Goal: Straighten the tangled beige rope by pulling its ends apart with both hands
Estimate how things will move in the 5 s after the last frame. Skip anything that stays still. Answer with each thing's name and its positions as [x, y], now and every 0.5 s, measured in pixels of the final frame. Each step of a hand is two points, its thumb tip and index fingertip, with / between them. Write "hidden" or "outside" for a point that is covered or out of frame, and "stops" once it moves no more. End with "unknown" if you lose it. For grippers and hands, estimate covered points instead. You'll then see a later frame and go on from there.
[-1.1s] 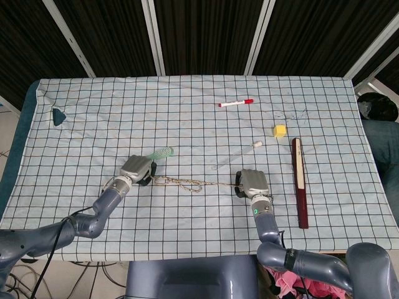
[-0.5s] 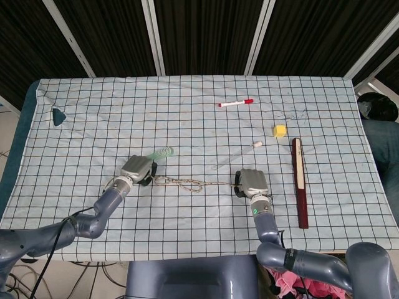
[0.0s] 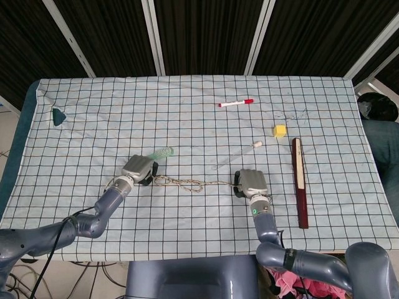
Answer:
beige rope: [186, 183] [188, 183] [190, 168] [198, 159] [212, 158] [216, 160] [217, 164] stops
left robot hand: [152, 178]/[154, 175] [152, 176]/[154, 173] [149, 167]/[152, 164] [131, 154]/[133, 151] [118, 152]/[120, 149] [113, 155]/[114, 152] [113, 159]/[115, 156] [115, 163]/[118, 148] [113, 165]/[119, 131] [93, 166]/[94, 128] [39, 223]/[33, 182]
right robot hand: [235, 188]/[236, 184] [238, 184]/[238, 181] [250, 174]/[251, 171] [278, 168]/[278, 164] [307, 167]/[308, 163] [318, 168]/[319, 164] [322, 170]/[324, 167] [325, 172]/[332, 156] [333, 172]/[347, 135] [351, 176]/[373, 131] [329, 225]/[340, 180]

